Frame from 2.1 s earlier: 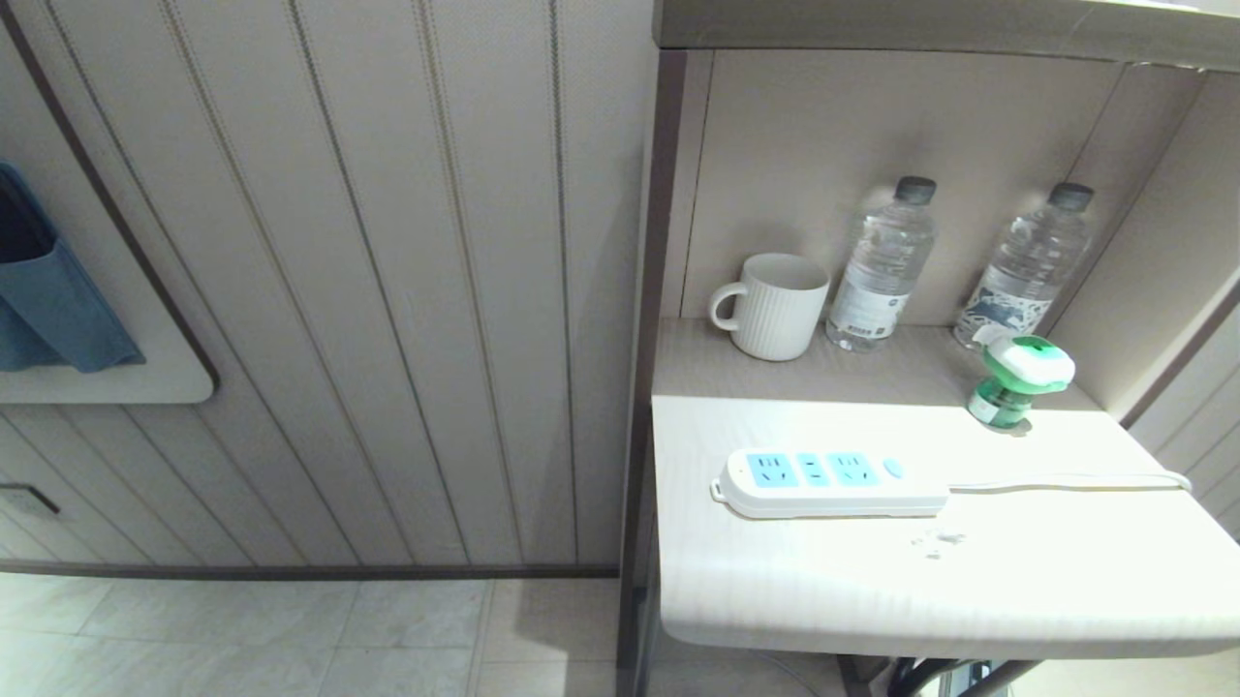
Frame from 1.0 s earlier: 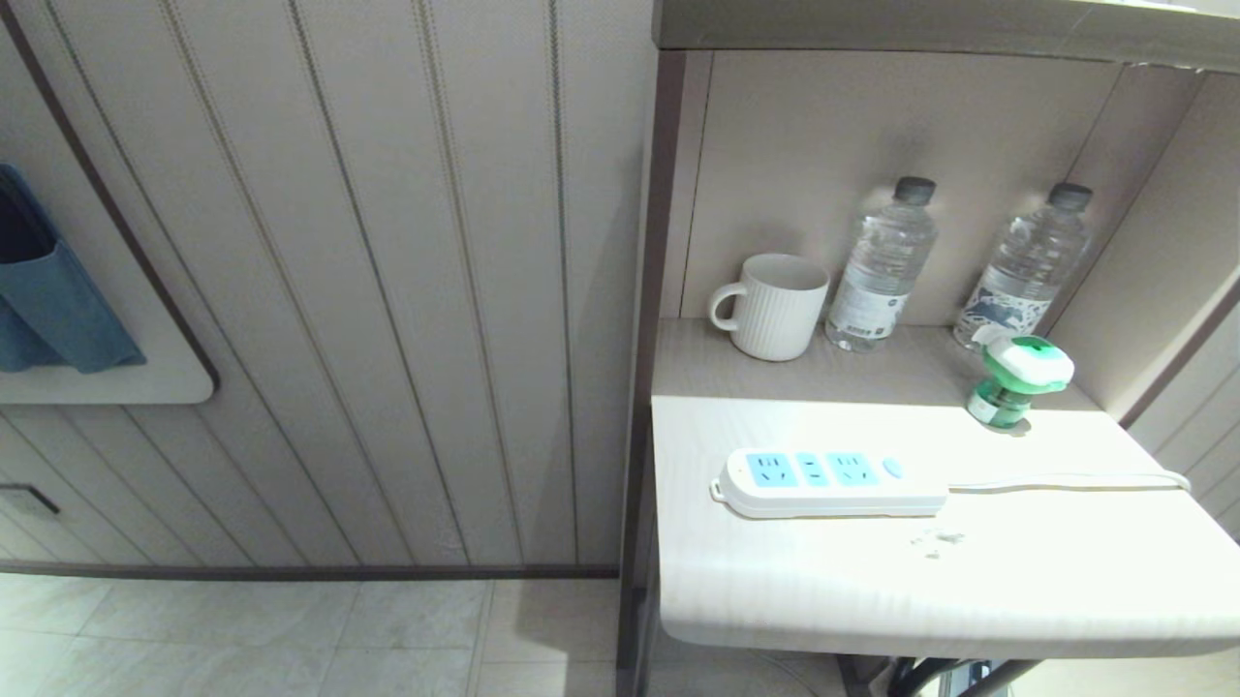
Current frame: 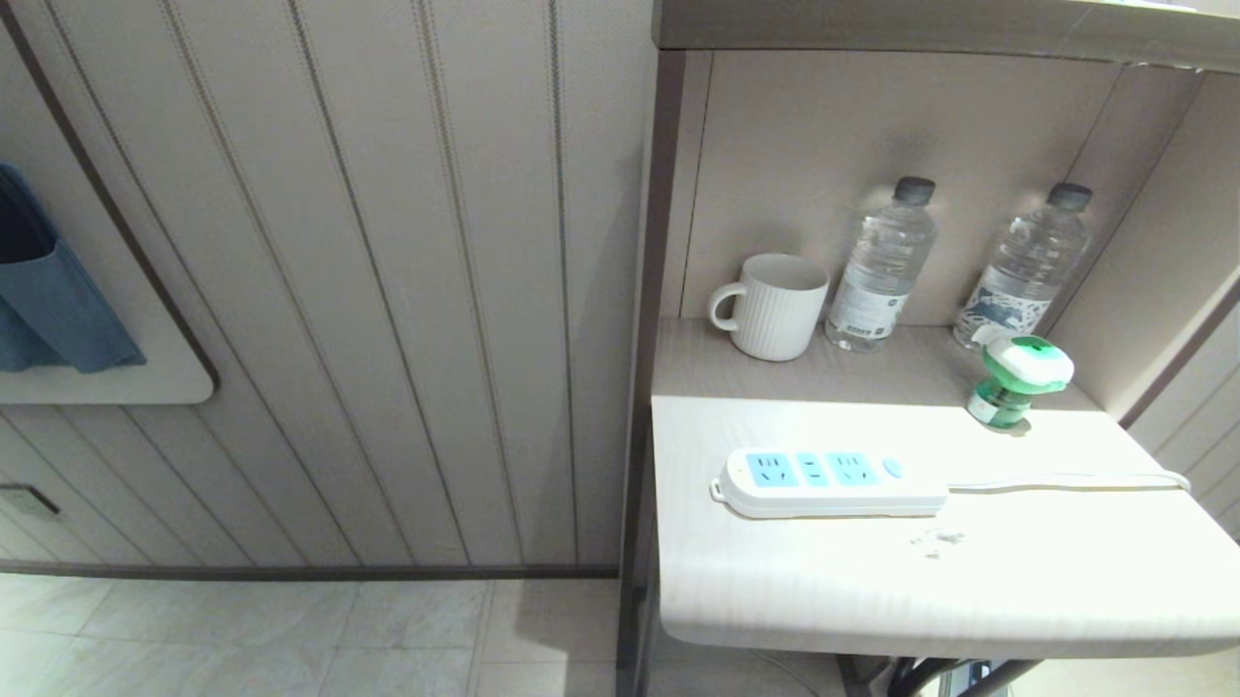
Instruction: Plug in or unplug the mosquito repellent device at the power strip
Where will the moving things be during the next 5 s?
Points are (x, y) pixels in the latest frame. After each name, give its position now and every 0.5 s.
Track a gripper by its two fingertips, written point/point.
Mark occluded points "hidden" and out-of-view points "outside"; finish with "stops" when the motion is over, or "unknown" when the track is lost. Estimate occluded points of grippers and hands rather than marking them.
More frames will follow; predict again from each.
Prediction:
robot's right gripper: outside outside outside outside (1193, 423)/(1199, 423) (1116, 392)/(1133, 394) (1077, 383)/(1171, 392) (1059, 379)/(1178, 393) (996, 381)/(1110, 390) (971, 369)/(1083, 376) (961, 351)/(1071, 357)

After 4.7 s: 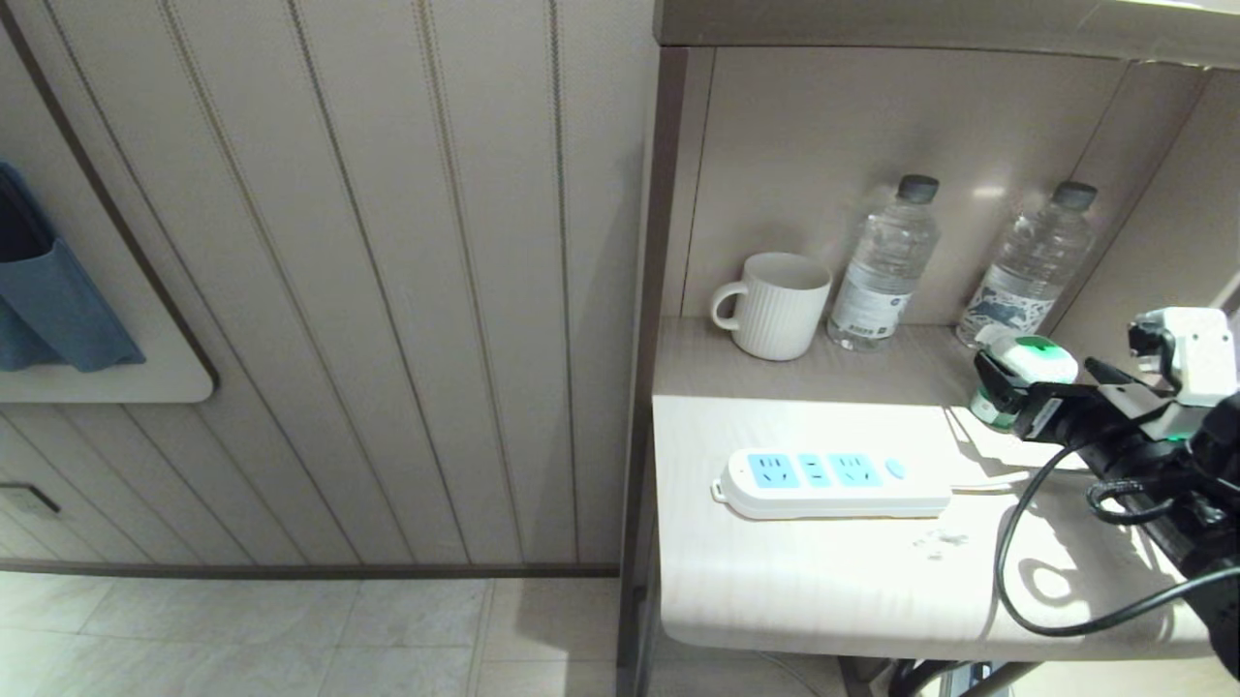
green and white mosquito repellent device: (1019, 381) (1019, 381) (1019, 381) (1019, 381) (1018, 380) (1015, 378) (1016, 378) (1042, 364) (1133, 339) (1207, 351) (1224, 413)
robot's right gripper: (969, 360)/(1080, 367) (958, 348)/(1067, 354) (950, 337)/(1056, 343) (942, 336)/(1047, 341) (937, 333)/(1041, 338) (952, 336)/(1019, 339) (959, 337)/(1016, 341) (981, 326)/(1041, 329) (1059, 285)/(1133, 288) (1128, 295)/(1214, 298) (1194, 382)/outside

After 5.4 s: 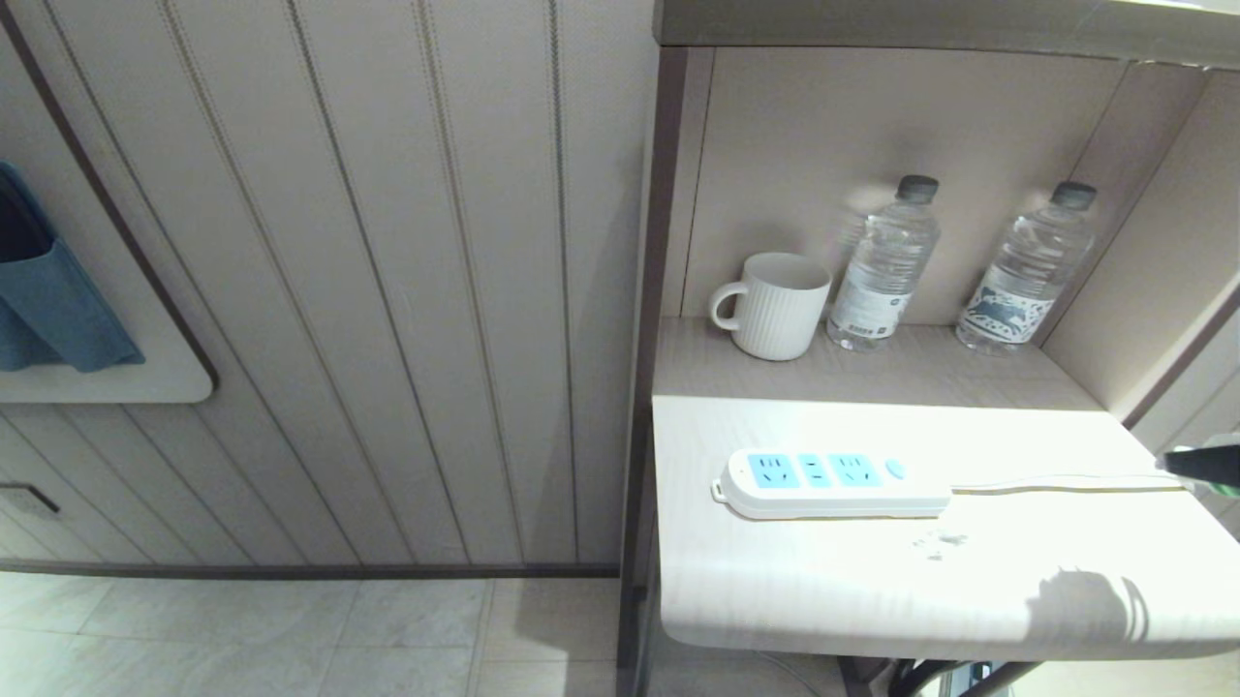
green and white mosquito repellent device: (1228, 472) (1222, 508) (1221, 534) (1222, 559) (1223, 592) (1218, 605) (1214, 612) (1211, 617) (1210, 626) (1190, 634) (1118, 634)
white power strip with blue sockets: (833, 484) (833, 484) (833, 484) (833, 484) (833, 484) (833, 484) (830, 491) (822, 507) (797, 550) (781, 585) (773, 600)
robot's right gripper: (1170, 464)/outside (1140, 502)/(1224, 496) (1184, 559)/outside (1177, 579)/outside (1181, 610)/outside (1164, 624)/(1227, 598) (1142, 633)/(1204, 607) (1137, 637)/(1200, 611) (1135, 647)/(1197, 621) (1075, 630)/(1136, 608) (1021, 629)/(1081, 609)

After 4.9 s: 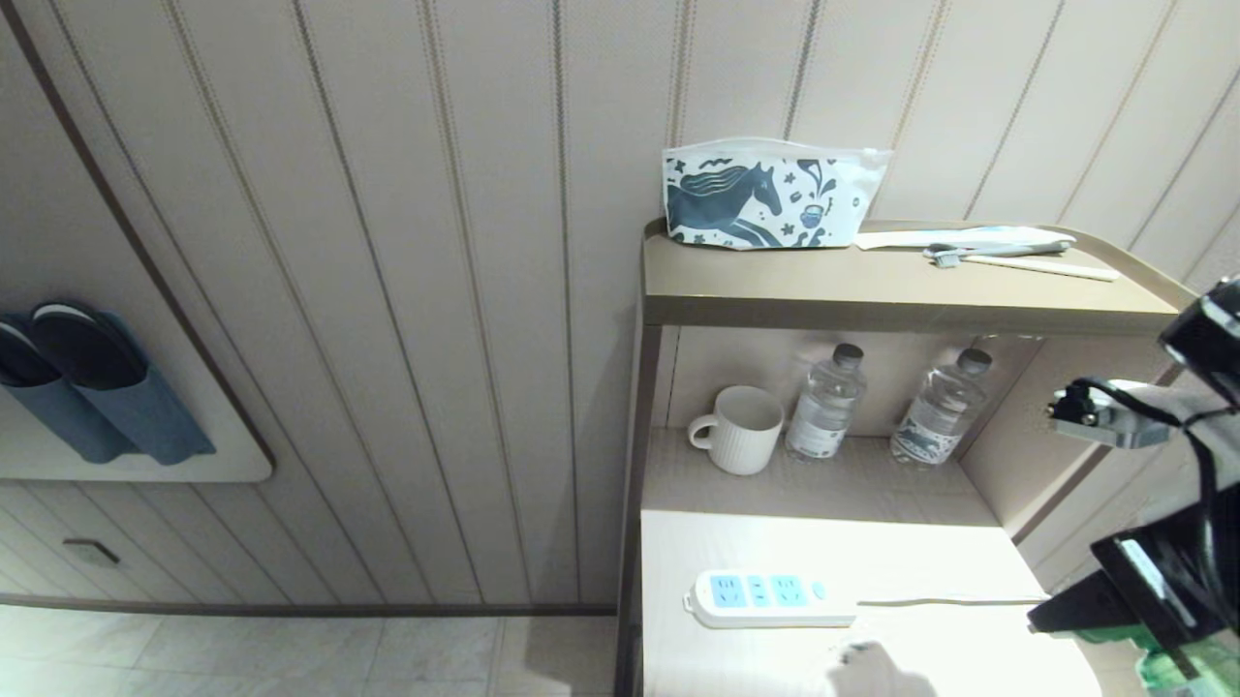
green and white mosquito repellent device: (1151, 637) (1027, 627) (918, 627) (889, 620) (883, 592) (858, 576) (825, 572) (808, 580) (804, 552) (810, 544) (824, 562)
robot's right gripper: (1039, 632)/(1100, 612) (931, 611)/(985, 593) (843, 620)/(893, 602) (819, 619)/(864, 595) (824, 605)/(858, 566) (781, 578)/(803, 530) (760, 576)/(777, 526) (753, 592)/(768, 542) (745, 581)/(763, 531) (766, 564)/(777, 513) (774, 602)/(776, 545)

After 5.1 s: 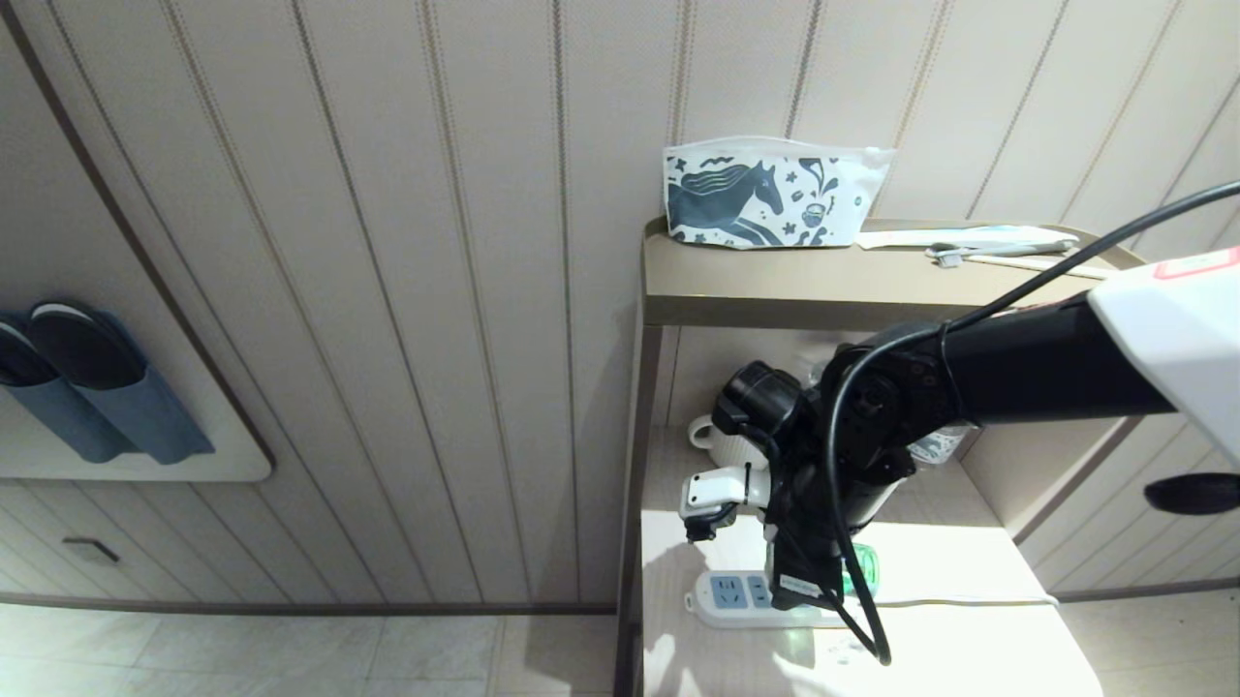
green and white mosquito repellent device: (827, 567) (839, 561) (833, 548) (808, 532) (804, 548) (807, 558) (800, 558) (792, 553) (785, 548) (802, 560) (806, 560)
robot's right gripper: (778, 606)/(778, 549) (796, 604)/(787, 547) (795, 591)/(783, 538) (771, 576)/(761, 524) (771, 595)/(759, 542) (772, 605)/(760, 552) (767, 605)/(755, 553) (751, 591)/(741, 541) (756, 596)/(745, 545) (771, 608)/(759, 556) (773, 607)/(760, 554)

